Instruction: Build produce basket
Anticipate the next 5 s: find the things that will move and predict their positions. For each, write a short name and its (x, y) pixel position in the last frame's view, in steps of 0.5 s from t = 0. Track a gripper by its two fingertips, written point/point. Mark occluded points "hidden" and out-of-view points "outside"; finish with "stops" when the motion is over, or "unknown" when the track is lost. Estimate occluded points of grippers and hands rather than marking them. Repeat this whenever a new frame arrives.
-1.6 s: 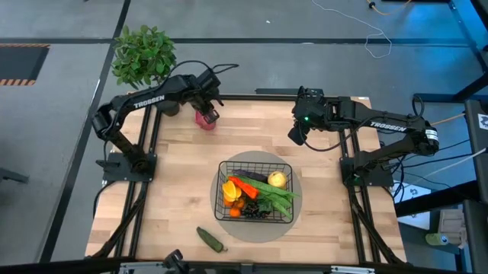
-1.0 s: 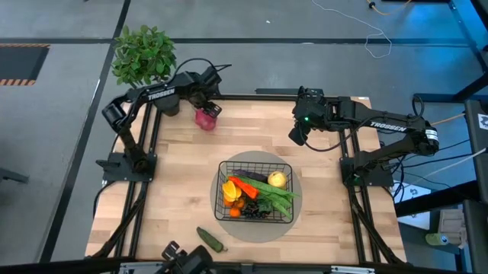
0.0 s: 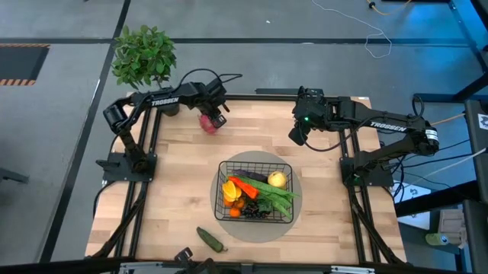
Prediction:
pink dragon fruit: (209, 122) (210, 120) (212, 118) (221, 127) (230, 151) (237, 172) (239, 172) (239, 171) (241, 176) stops
robot's left gripper: (213, 117)/(214, 119) (217, 116)/(217, 116) (220, 112)/(220, 112) (230, 120)/(230, 120) (240, 147)/(240, 147) (241, 169)/(241, 169) (241, 175)/(241, 175) (241, 174)/(241, 174) (244, 173)/(244, 174) (246, 171)/(243, 177) (228, 166)/(227, 173)

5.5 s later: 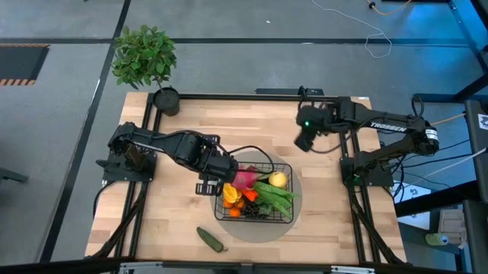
robot's left gripper: (217, 164)/(217, 171) (217, 164)/(217, 171) (220, 164)/(219, 171) (220, 166)/(218, 173) (218, 171)/(217, 178) (215, 179)/(214, 186) (211, 202)/(209, 209) (212, 219)/(210, 227) (212, 220)/(210, 228) (211, 243)/(209, 250) (214, 249)/(211, 256)
robot's right gripper: (300, 130)/(305, 123) (322, 139)/(326, 132) (314, 146)/(315, 138) (311, 157)/(311, 149) (313, 163)/(312, 155) (307, 162)/(306, 154) (308, 151)/(308, 145) (308, 148)/(309, 142) (307, 157)/(307, 149) stops

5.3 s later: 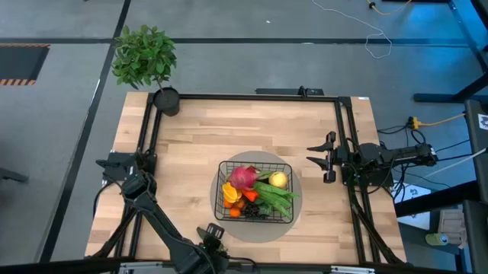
green cucumber: (210, 240) (209, 240) (208, 241) (207, 242) hidden hidden (234, 211) stops
robot's left gripper: (217, 246)/(214, 253) (215, 238)/(211, 249) (218, 240)/(214, 251) (215, 244)/(214, 250) (235, 242)/(234, 248) (252, 205)/(251, 211) (249, 199)/(248, 211) (226, 190)/(225, 202) (190, 152)/(193, 165) (203, 164)/(202, 175) (201, 157)/(199, 167)

